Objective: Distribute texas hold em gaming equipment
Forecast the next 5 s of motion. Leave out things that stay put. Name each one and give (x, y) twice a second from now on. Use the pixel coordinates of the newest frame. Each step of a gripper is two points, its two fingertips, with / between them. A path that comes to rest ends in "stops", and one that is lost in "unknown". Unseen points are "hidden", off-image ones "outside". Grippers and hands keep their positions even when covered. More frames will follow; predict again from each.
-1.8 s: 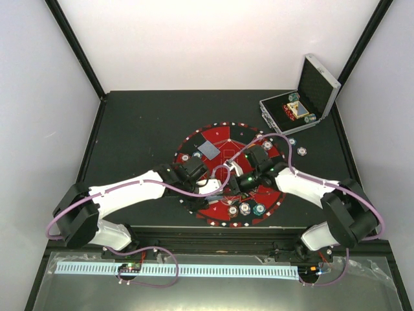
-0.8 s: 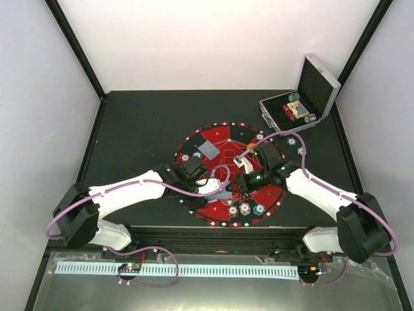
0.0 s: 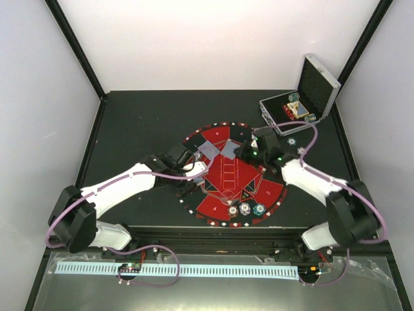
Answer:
deck of blue-backed cards: (197, 178) (197, 177) (196, 176) (195, 176) (195, 176) (195, 176) (195, 176) (196, 177) (198, 179) (206, 187) (207, 188)
blue-backed playing card: (230, 150) (234, 145) (237, 139) (244, 146) (251, 162) (256, 168) (263, 169) (263, 167) (263, 167) (263, 167) hidden
robot's left gripper: (190, 180)/(195, 190) (188, 178)/(194, 187) (188, 178)/(193, 187) (188, 178)/(193, 187) (188, 178)/(194, 187) (188, 178)/(194, 187) (189, 178)/(194, 188) (189, 179)/(194, 188) (192, 180)/(197, 190) (201, 189)/(205, 199) (203, 191)/(206, 201)
robot's right gripper: (235, 151)/(235, 151) (218, 134)/(218, 134) (235, 137)/(235, 137) (247, 138)/(247, 138) (254, 163)/(254, 163) (263, 174)/(263, 174) (270, 166)/(270, 166) (270, 166)/(272, 166) (269, 161)/(283, 162) (226, 182)/(235, 182) (214, 186)/(220, 187)

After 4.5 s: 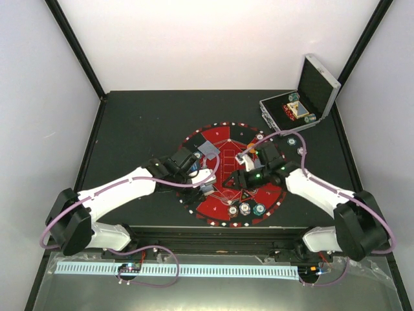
deck of blue-backed cards: (206, 187) (207, 188) (207, 189) (208, 190) (208, 190) (207, 190) (198, 177) (195, 173) (192, 170) stops
blue-backed playing card: hidden hidden hidden (209, 189) (210, 189) (213, 186) (228, 174) (217, 189) (209, 200) (208, 197) (208, 194)
robot's left gripper: (201, 189)/(205, 199) (203, 191)/(206, 202) (203, 192)/(206, 202) (203, 191)/(206, 202) (202, 191)/(205, 201) (201, 190)/(205, 200) (191, 179)/(196, 188) (184, 173)/(191, 181) stops
robot's right gripper: (223, 185)/(232, 185) (213, 186)/(220, 187) (207, 189)/(213, 190) (209, 187)/(213, 187) (213, 186)/(214, 186) (218, 182)/(218, 182) (233, 171)/(233, 171) (218, 189)/(218, 189) (211, 197)/(211, 197) (211, 192)/(211, 192) (211, 188)/(212, 185)

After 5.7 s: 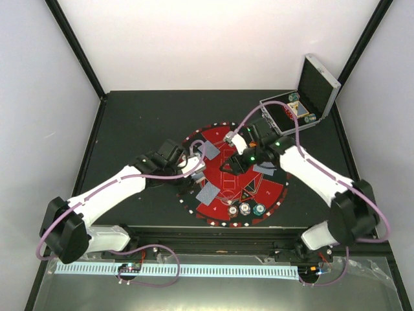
deck of blue-backed cards: (197, 175) (207, 187) (208, 190) (208, 190) (208, 190) (208, 190) (208, 190) (208, 189) (204, 185) (197, 176) (196, 175)
blue-backed playing card: hidden hidden hidden hidden (209, 188) (210, 188) (213, 186) (220, 180) (226, 167) (224, 155) (219, 151)
robot's left gripper: (192, 178)/(198, 187) (204, 191)/(208, 201) (205, 193)/(208, 203) (204, 194)/(207, 204) (204, 193)/(207, 203) (204, 193)/(207, 203) (204, 192)/(207, 202) (203, 191)/(206, 201) (199, 186)/(203, 195) (190, 176)/(196, 185) (190, 175)/(196, 184)
robot's right gripper: (220, 169)/(227, 162) (216, 180)/(221, 178) (208, 189)/(213, 187) (206, 190)/(211, 188) (208, 188)/(212, 186) (211, 187)/(214, 185) (215, 184)/(215, 184) (223, 179)/(223, 179) (231, 165)/(231, 165) (226, 142)/(226, 142) (214, 134)/(214, 134)

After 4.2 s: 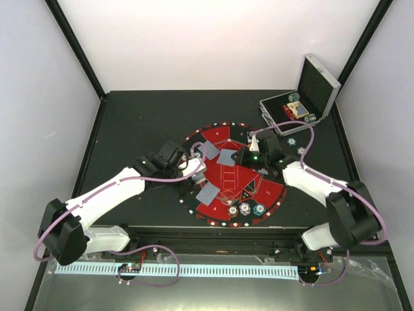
deck of blue-backed cards: (197, 176) (197, 175) (196, 174) (195, 174) (196, 174) (199, 176) (206, 185) stops
blue-backed playing card: (227, 157) (222, 153) (217, 149) (213, 146) (215, 149) stops
robot's left gripper: (193, 178)/(198, 188) (190, 175)/(196, 184) (190, 175)/(196, 184) (190, 175)/(196, 184) (190, 175)/(196, 184) (196, 179)/(200, 188) (204, 188)/(207, 197) stops
robot's right gripper: (232, 156)/(232, 156) (220, 135)/(220, 135) (214, 138)/(214, 138) (215, 143)/(216, 143) (219, 145)/(227, 153) (223, 156)/(235, 158) (217, 186)/(222, 184) (211, 184)/(215, 183) (208, 185)/(211, 184) (211, 183)/(214, 182) (214, 182)/(215, 181)

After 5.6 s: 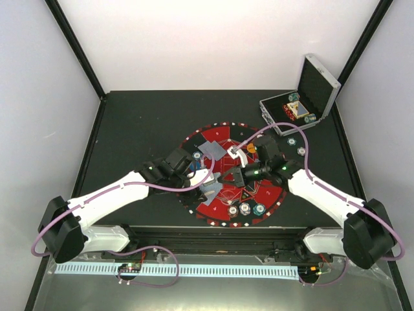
blue-backed playing card: (212, 183) (225, 175) (250, 167) (254, 171) (259, 171) (262, 170) (262, 169) (262, 169) (262, 169) hidden hidden
robot's right gripper: (219, 180)/(219, 180) (233, 173)/(233, 173) (259, 167)/(259, 167) (261, 169)/(261, 169) (268, 173)/(268, 173) (271, 172)/(272, 172) (271, 169)/(279, 172) (243, 171)/(249, 171) (217, 185)/(221, 183) (204, 185)/(207, 184) (205, 184)/(209, 182)

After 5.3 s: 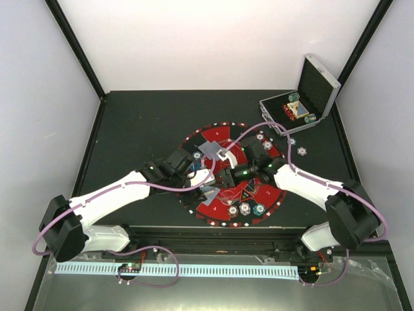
deck of blue-backed cards: (206, 187) (206, 187) (206, 187) (206, 187) (201, 180) (197, 174) (197, 174) (197, 174) (200, 178) (203, 183) (206, 187)
blue-backed playing card: (207, 186) (208, 184) (210, 183) (222, 174) (227, 170) (205, 185) (202, 191) stops
robot's left gripper: (202, 190)/(206, 199) (202, 189)/(205, 199) (202, 189)/(205, 198) (202, 189)/(205, 198) (196, 182)/(200, 190) (192, 176)/(197, 185) (192, 176)/(197, 185) (192, 176)/(197, 185) (192, 176)/(197, 185) (199, 183)/(202, 192) (204, 190)/(207, 199)
robot's right gripper: (209, 183)/(213, 180) (213, 181)/(214, 180) (216, 178)/(216, 178) (227, 170)/(227, 170) (232, 168)/(232, 168) (209, 181)/(209, 181) (205, 186)/(205, 186) (208, 183)/(208, 183) (205, 180)/(211, 176) (223, 168)/(230, 163) (215, 182)/(219, 179)

